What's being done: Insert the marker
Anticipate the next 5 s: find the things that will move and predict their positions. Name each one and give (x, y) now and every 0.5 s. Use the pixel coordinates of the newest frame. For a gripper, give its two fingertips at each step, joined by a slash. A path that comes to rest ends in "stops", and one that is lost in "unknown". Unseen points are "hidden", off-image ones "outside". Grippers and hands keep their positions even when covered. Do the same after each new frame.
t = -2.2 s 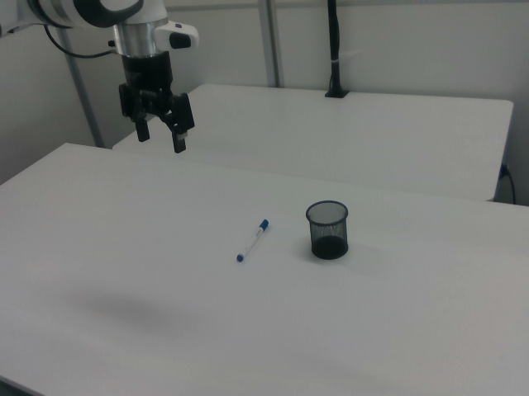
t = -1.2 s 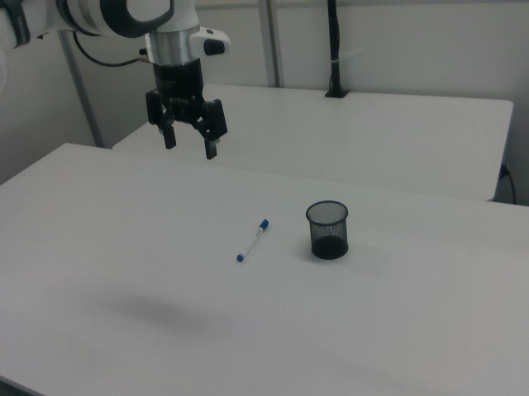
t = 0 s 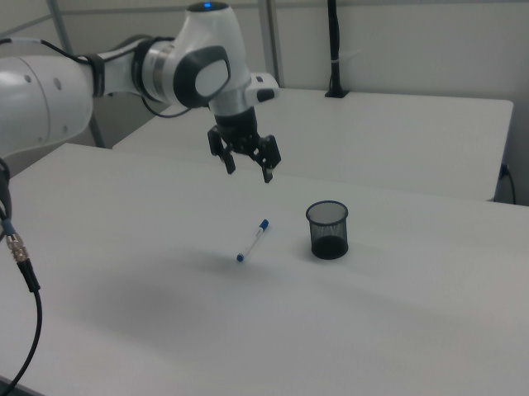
blue and white marker: (253, 240) (253, 240) (253, 240) (253, 240) (253, 240) (253, 240) (253, 240) (254, 240) (255, 240) (255, 239) (263, 223)
gripper: (269, 181)/(235, 173) (272, 200)/(243, 195) (272, 213)/(245, 208) (276, 224)/(253, 220) (275, 227)/(254, 224) (271, 229)/(256, 227) (269, 225)/(261, 224) (270, 227)/(260, 226) (270, 228)/(261, 228) (270, 228)/(264, 227) (272, 215)/(266, 214)

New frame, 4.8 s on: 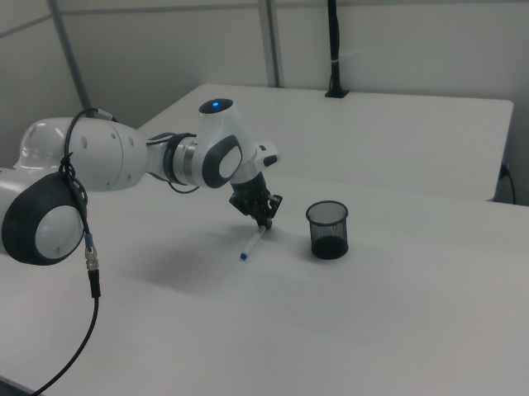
blue and white marker: (255, 238) (274, 201) (293, 164) (312, 128) (321, 153) (331, 177) (334, 200) (331, 223) stops
gripper: (270, 226)/(264, 225) (273, 193)/(267, 193) (299, 132)/(293, 131) (327, 106)/(321, 104) (344, 129)/(338, 127) (351, 155)/(345, 152) (350, 167)/(342, 164) (356, 173)/(329, 160) (337, 182)/(312, 166) (280, 191)/(259, 174) (225, 185)/(199, 171)

